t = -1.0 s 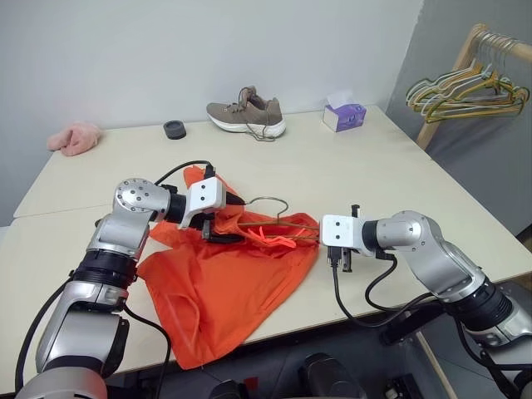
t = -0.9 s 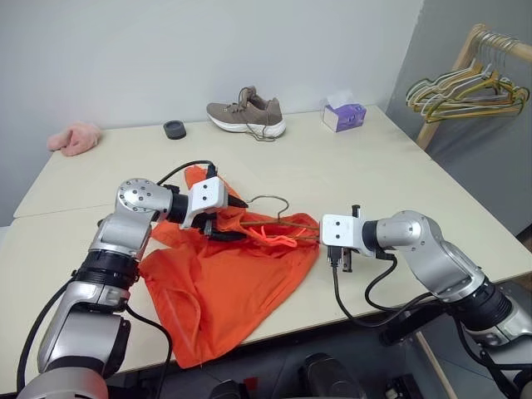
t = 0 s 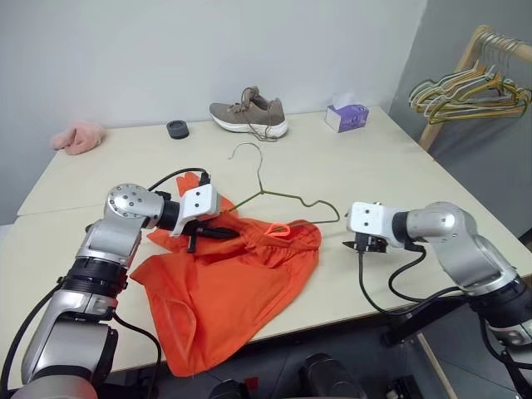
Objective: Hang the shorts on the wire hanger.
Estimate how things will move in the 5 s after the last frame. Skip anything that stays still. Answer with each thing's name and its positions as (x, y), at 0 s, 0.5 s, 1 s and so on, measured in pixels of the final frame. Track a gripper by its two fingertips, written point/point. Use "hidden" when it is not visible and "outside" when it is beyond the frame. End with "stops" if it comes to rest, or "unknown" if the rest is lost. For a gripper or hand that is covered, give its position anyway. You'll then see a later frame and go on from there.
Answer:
orange shorts: (221, 273) (220, 271) (219, 271) (223, 266) (230, 268) (231, 270) (234, 272) (239, 273) (251, 271) (251, 274) (253, 275)
olive green wire hanger: (264, 201) (263, 195) (261, 191) (254, 193) (250, 204) (250, 210) (248, 217) (250, 228) (269, 233) (272, 234) (274, 234)
left gripper: (239, 231)/(240, 234) (239, 227)/(240, 229) (238, 223)/(239, 225) (232, 227)/(234, 229) (223, 237)/(225, 239) (221, 238)/(221, 240) (219, 238)/(218, 241) (219, 246)/(218, 249) (239, 250)/(238, 253) (242, 253)/(241, 255) (244, 252)/(243, 254)
right gripper: (342, 243)/(346, 215) (312, 254)/(333, 229) (293, 257)/(315, 232) (300, 240)/(302, 238) (315, 238)/(316, 236) (317, 240)/(318, 238) (321, 244)/(323, 241) (327, 246)/(328, 243) (299, 234)/(301, 230) (324, 272)/(335, 240) (304, 267)/(313, 238)

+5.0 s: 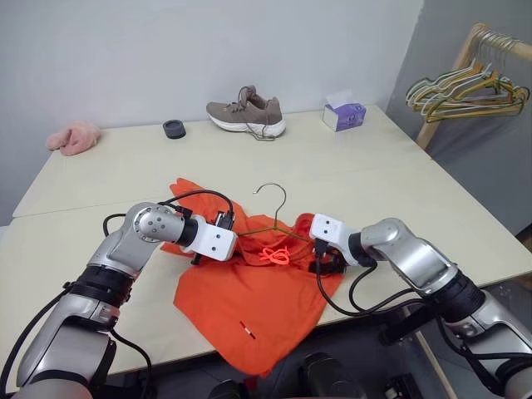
orange shorts: (253, 275) (256, 273) (281, 272) (339, 248) (419, 232) (490, 223) (520, 233) (523, 236) (524, 244) (527, 265) (516, 279)
olive green wire hanger: (274, 234) (277, 229) (301, 219) (390, 196) (478, 181) hidden hidden hidden hidden hidden hidden
left gripper: (244, 252)/(243, 254) (245, 242)/(245, 244) (234, 198)/(240, 228) (252, 185)/(262, 213) (310, 159)/(322, 194) (340, 139)/(360, 183) (348, 142)/(369, 189) (352, 141)/(374, 189) (355, 144)/(378, 192) stops
right gripper: (304, 267)/(313, 238) (305, 251)/(307, 248) (333, 248)/(335, 244) (396, 241)/(398, 237) (465, 239)/(465, 236) outside outside outside outside outside outside

